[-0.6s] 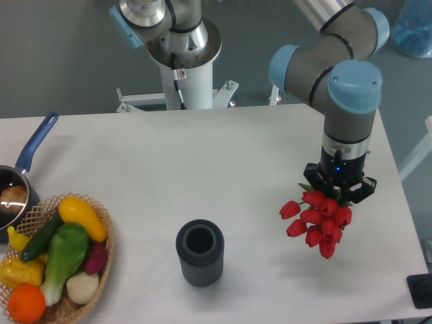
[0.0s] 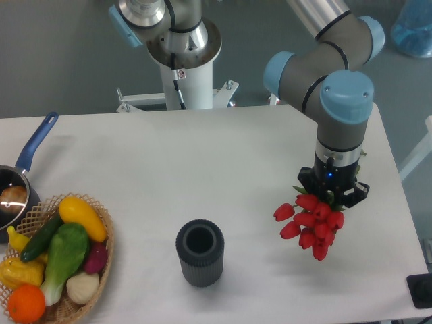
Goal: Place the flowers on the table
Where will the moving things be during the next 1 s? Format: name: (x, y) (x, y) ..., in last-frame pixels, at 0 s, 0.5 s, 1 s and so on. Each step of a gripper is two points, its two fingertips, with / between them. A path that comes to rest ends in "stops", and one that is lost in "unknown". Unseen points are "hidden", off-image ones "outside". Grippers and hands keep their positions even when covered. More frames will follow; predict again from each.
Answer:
red tulip bouquet: (319, 215) (302, 221) (277, 245)
robot gripper: (327, 204)/(338, 207) (309, 211)/(320, 215) (281, 212)/(320, 228)

